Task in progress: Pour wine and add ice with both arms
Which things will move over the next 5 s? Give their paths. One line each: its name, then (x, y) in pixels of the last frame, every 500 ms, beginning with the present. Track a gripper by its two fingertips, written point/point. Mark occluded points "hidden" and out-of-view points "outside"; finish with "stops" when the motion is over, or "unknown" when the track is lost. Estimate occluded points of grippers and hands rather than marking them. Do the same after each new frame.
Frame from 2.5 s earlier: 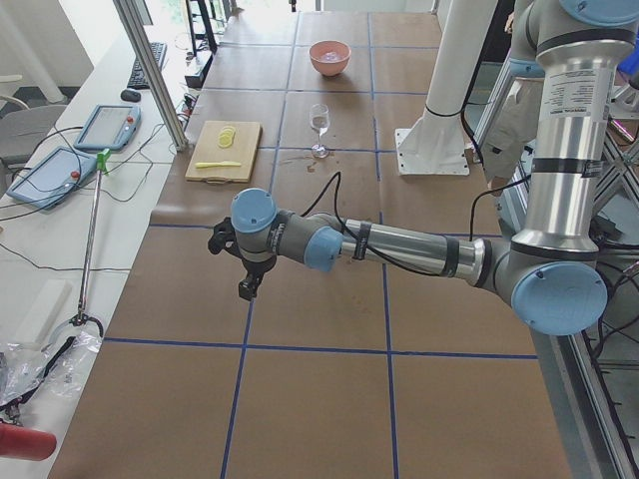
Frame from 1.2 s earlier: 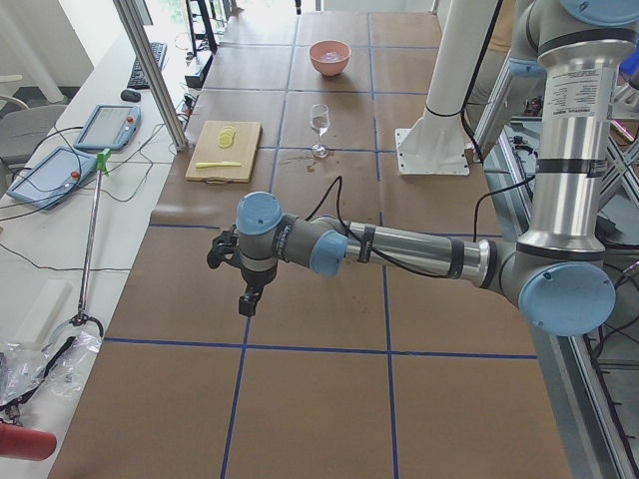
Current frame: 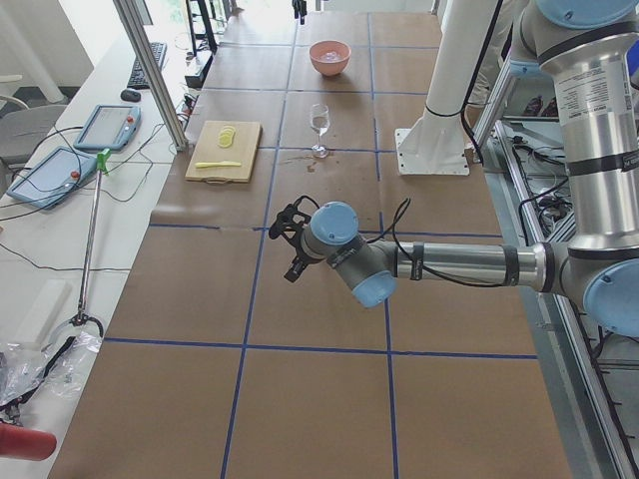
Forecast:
robot's left gripper: (293, 272)/(311, 246) (312, 263)/(327, 237) (323, 254)/(334, 229) (323, 246)/(332, 222) (325, 243)/(333, 219) (319, 249)/(325, 226) (314, 250)/(319, 228) (313, 250)/(317, 228) (312, 249)/(316, 231) (314, 239)/(315, 233) (315, 228)/(316, 223)

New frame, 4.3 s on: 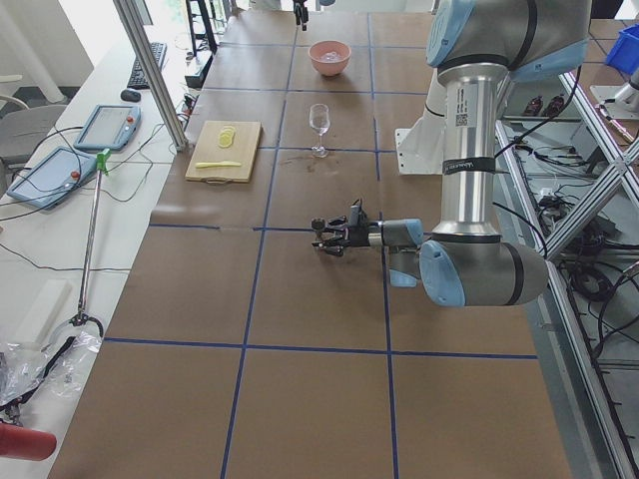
steel jigger: (318, 235) (318, 233) (320, 209) (322, 182) (323, 157) (323, 148) (323, 140) (322, 133) (319, 128) (318, 124) (317, 121)
robot's left gripper: (313, 243)/(315, 231) (315, 235)/(316, 230) (316, 213)/(318, 208) (319, 182)/(322, 178) (318, 160)/(321, 157) (317, 150)/(320, 148) (317, 141)/(320, 139) (316, 136)/(320, 135) (314, 131)/(318, 131) (314, 129)/(318, 130) (313, 125)/(317, 126)

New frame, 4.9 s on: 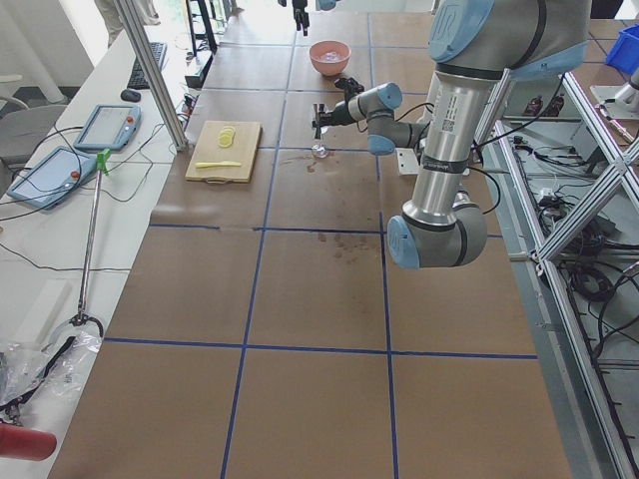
steel jigger: (318, 122) (317, 119) (317, 116) (316, 114) (314, 114) (312, 114) (311, 119) (311, 131) (311, 143) (311, 161) (311, 188)
robot's left gripper: (314, 125)/(318, 126) (313, 123)/(317, 125) (312, 120)/(316, 123) (311, 118)/(315, 121) (307, 118)/(311, 122) (306, 118)/(310, 122) (306, 116)/(310, 120) (304, 125)/(309, 128) (305, 144)/(309, 145) (307, 169)/(311, 168) (306, 212)/(309, 209)

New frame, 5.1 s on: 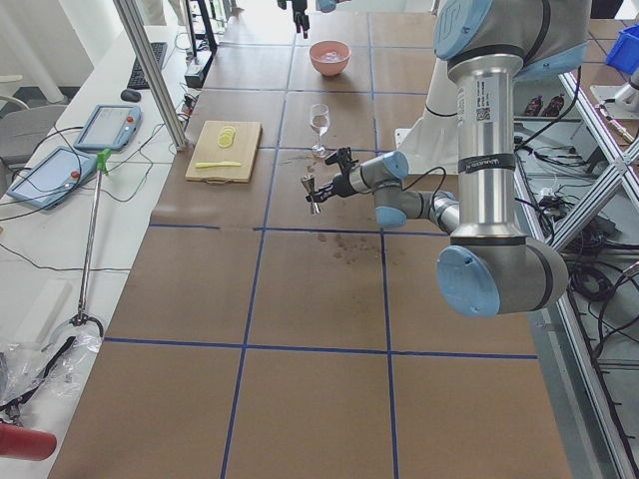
steel jigger: (312, 196) (319, 232) (318, 239) (317, 242) (320, 245) (324, 249) (326, 250) (327, 251) (329, 252) stops
robot's left gripper: (307, 222)/(309, 218) (317, 241)/(318, 236) (314, 246)/(315, 241) (312, 252)/(313, 247) (314, 254)/(314, 249) (319, 256)/(319, 251) (322, 255)/(322, 250) (324, 255)/(325, 250) (325, 256)/(325, 251) (325, 258)/(326, 252) (327, 264)/(329, 245)

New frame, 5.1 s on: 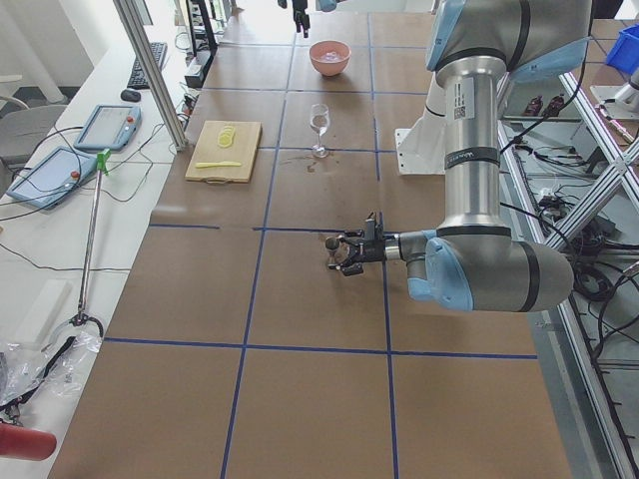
robot's left gripper: (328, 266)/(331, 243) (330, 267)/(335, 244) (338, 267)/(345, 245) (350, 270)/(359, 248) (358, 285)/(369, 263) (353, 296)/(368, 274) (325, 300)/(341, 276) (293, 297)/(305, 270) (290, 302)/(300, 273) (289, 300)/(299, 272) (289, 297)/(297, 267)
robot's right gripper: (308, 41)/(301, 36) (308, 41)/(301, 36) (308, 41)/(301, 36) (308, 41)/(301, 36) (306, 40)/(300, 35) (305, 43)/(301, 37) (312, 51)/(309, 45) (324, 56)/(321, 50) (329, 62)/(329, 56) (332, 63)/(331, 59) (334, 60)/(334, 57)

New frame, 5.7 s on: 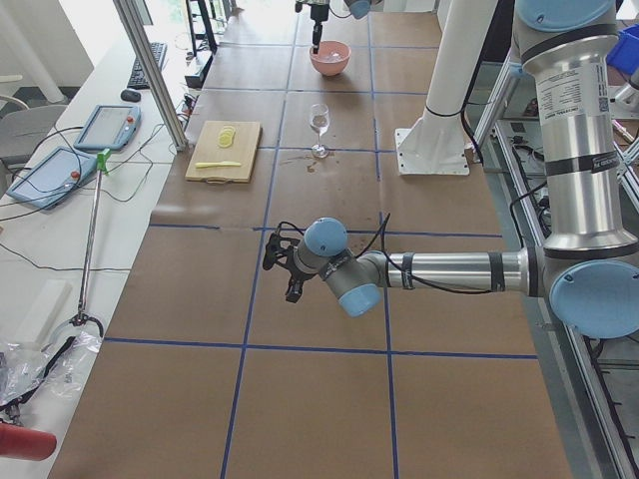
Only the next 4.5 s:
clear ice cube: (315, 54) (316, 71) (317, 87) (318, 101) (319, 112) (319, 123) stops
robot's left gripper: (289, 294)/(296, 265) (289, 294)/(296, 264) (288, 292)/(296, 263) (288, 292)/(296, 262) (290, 290)/(297, 261) (290, 292)/(298, 263) (289, 302)/(301, 273) (259, 319)/(275, 291) (230, 315)/(247, 284) (274, 337)/(284, 302)
robot's right gripper: (317, 57)/(318, 55) (316, 82)/(318, 81) (318, 98)/(320, 97) (318, 101)/(322, 100) (315, 100)/(325, 96) (309, 80)/(318, 75) (301, 49)/(306, 42) (294, 27)/(296, 19) (297, 21)/(296, 12) (300, 21)/(299, 13)

